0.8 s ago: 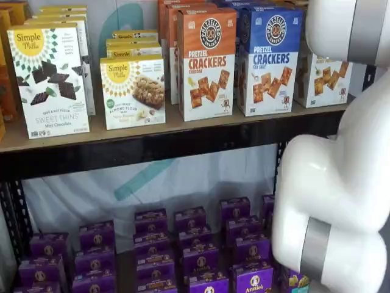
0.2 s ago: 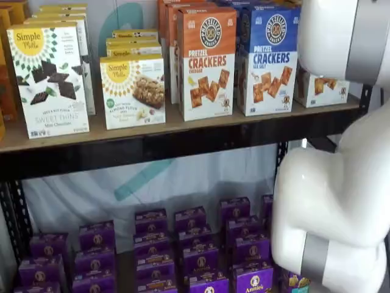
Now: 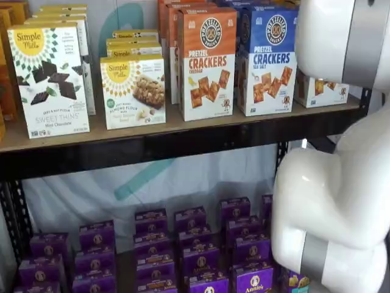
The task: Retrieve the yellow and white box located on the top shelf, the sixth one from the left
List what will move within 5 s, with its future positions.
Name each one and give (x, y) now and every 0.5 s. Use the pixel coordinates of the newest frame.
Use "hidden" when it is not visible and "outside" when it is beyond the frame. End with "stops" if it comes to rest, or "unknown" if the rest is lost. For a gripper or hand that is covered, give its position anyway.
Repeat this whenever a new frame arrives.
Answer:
yellow and white cracker box: (327, 56) (327, 56) (327, 56) (327, 56) (328, 55) (328, 55) (329, 55) (330, 55) (331, 55) (333, 55) (339, 56)

